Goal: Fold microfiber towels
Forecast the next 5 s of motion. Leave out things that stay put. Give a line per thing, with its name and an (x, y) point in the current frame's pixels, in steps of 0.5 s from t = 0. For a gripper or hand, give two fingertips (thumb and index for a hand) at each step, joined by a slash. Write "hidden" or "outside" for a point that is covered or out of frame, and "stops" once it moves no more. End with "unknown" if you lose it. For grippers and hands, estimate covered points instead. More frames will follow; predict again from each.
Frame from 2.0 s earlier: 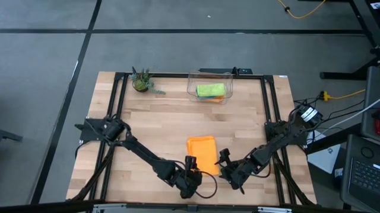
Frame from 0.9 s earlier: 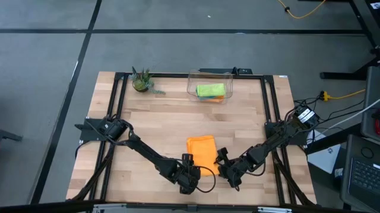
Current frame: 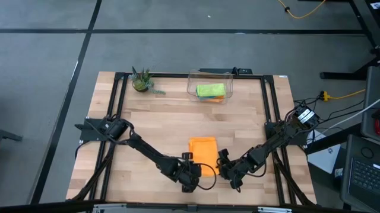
orange microfiber towel: (203, 157) (205, 159) (210, 169) (217, 180) (217, 178) (218, 177) (219, 182) (217, 183) (215, 179) (214, 175) (213, 175)
robot's left gripper: (195, 167)/(196, 173) (196, 173)/(196, 174) (201, 184)/(201, 184) (204, 195)/(204, 195) (206, 195)/(206, 195) (203, 189)/(203, 189) (204, 187)/(204, 190) (208, 180)/(208, 184) (205, 182)/(205, 185) stops
robot's right gripper: (219, 173)/(216, 167) (219, 172)/(219, 172) (226, 185)/(226, 184) (233, 194)/(233, 194) (235, 194)/(235, 193) (233, 190)/(233, 189) (235, 189)/(235, 188) (232, 188)/(231, 187) (221, 173)/(221, 173) (219, 166)/(219, 166) (217, 165)/(217, 162)

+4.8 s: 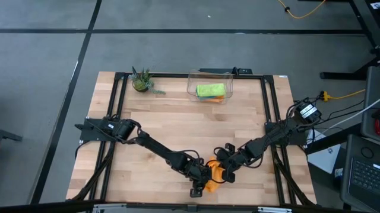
orange microfiber towel: (213, 175) (212, 174) (211, 173) (211, 172) (211, 171) (210, 170) (210, 170) (209, 170) (207, 168) stops
robot's left gripper: (205, 181)/(205, 185) (204, 182)/(204, 186) (211, 186)/(211, 189) (210, 179)/(210, 181) (206, 175)/(206, 177) (206, 175)/(206, 176) (207, 175)/(207, 176) (205, 174)/(205, 175) (197, 167)/(196, 169) (200, 168)/(200, 170) (203, 186)/(203, 186)
robot's right gripper: (218, 166)/(218, 165) (217, 166)/(218, 161) (217, 166)/(218, 159) (216, 165)/(217, 159) (216, 165)/(217, 158) (219, 169)/(218, 162) (213, 160)/(214, 153) (213, 154)/(214, 148) (215, 163)/(215, 156) (215, 151)/(216, 144) (211, 150)/(211, 143)

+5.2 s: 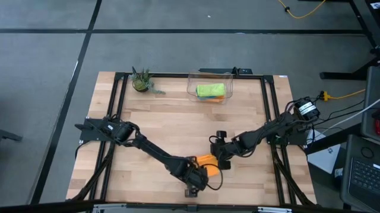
robot's left gripper: (197, 180)/(197, 180) (187, 163)/(187, 163) (193, 161)/(193, 161) (202, 151)/(202, 151) (201, 154)/(201, 154) (207, 161)/(207, 161) (204, 159)/(204, 159) (177, 146)/(177, 146) (187, 150)/(187, 150) (198, 158)/(198, 160) (196, 161)/(196, 167)
robot's right gripper: (212, 154)/(212, 148) (218, 168)/(217, 161) (221, 166)/(221, 159) (222, 164)/(222, 157) (223, 162)/(223, 156) (223, 162)/(223, 156) (227, 161)/(227, 154) (249, 140)/(252, 134) (231, 155)/(232, 151) (220, 154)/(222, 149) (210, 161)/(214, 154)

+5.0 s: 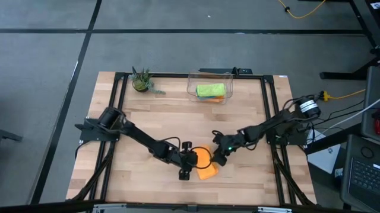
orange microfiber towel: (204, 162) (204, 162) (206, 160) (210, 130) (212, 72) (214, 81) (213, 86) stops
human hand: outside outside outside outside outside (245, 194)/(248, 181) (239, 196)/(240, 183) (233, 200)/(234, 188) (230, 200)/(229, 188) outside outside
robot's left gripper: (196, 161)/(196, 167) (197, 161)/(197, 167) (197, 162)/(197, 168) (193, 157)/(193, 163) (194, 150)/(195, 156) (195, 146)/(196, 152) (196, 141)/(197, 147) stops
robot's right gripper: (210, 161)/(214, 154) (201, 165)/(205, 158) (204, 160)/(204, 159) (209, 134)/(209, 133) (214, 68)/(214, 67) (214, 82)/(214, 82) (212, 87)/(211, 87) (208, 87)/(207, 85) (211, 89)/(209, 84) (208, 80)/(207, 72) (208, 74)/(211, 67)

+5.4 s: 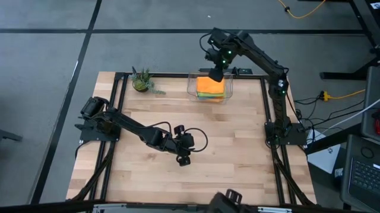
robot's left gripper: (193, 143)/(194, 148) (194, 143)/(194, 149) (187, 138)/(188, 144) (161, 119)/(161, 125) (147, 119)/(146, 125) stops
robot's right gripper: (211, 78)/(214, 71) (222, 73)/(226, 65) (234, 77)/(238, 67) (235, 90)/(239, 79) (229, 109)/(232, 97) (228, 118)/(231, 108) (230, 123)/(232, 113) (241, 128)/(241, 118) (240, 135)/(239, 124) stops

